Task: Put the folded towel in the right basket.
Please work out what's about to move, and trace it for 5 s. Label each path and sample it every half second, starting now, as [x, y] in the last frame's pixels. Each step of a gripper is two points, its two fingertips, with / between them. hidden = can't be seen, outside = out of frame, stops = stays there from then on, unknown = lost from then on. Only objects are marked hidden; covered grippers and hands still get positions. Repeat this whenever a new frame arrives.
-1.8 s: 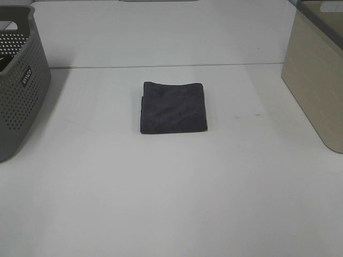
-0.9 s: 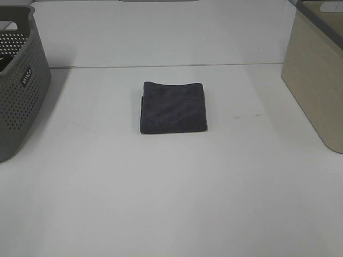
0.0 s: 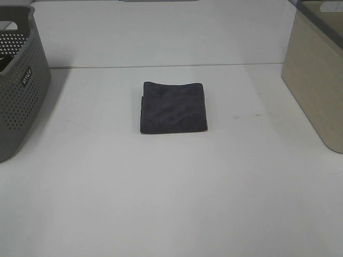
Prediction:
black robot gripper: outside outside outside outside outside outside outside outside [217, 54]/[251, 56] [197, 86]/[225, 90] [187, 106]/[210, 108]

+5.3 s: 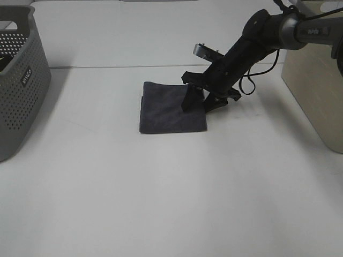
dark grey folded towel: [173, 108] [180, 100] [205, 71] [259, 14] [324, 12] [340, 28] hidden hidden hidden hidden hidden
black robot gripper: [184, 110]/[206, 111] [193, 94]/[204, 93] [198, 84]/[203, 82] outside outside outside outside outside outside outside outside

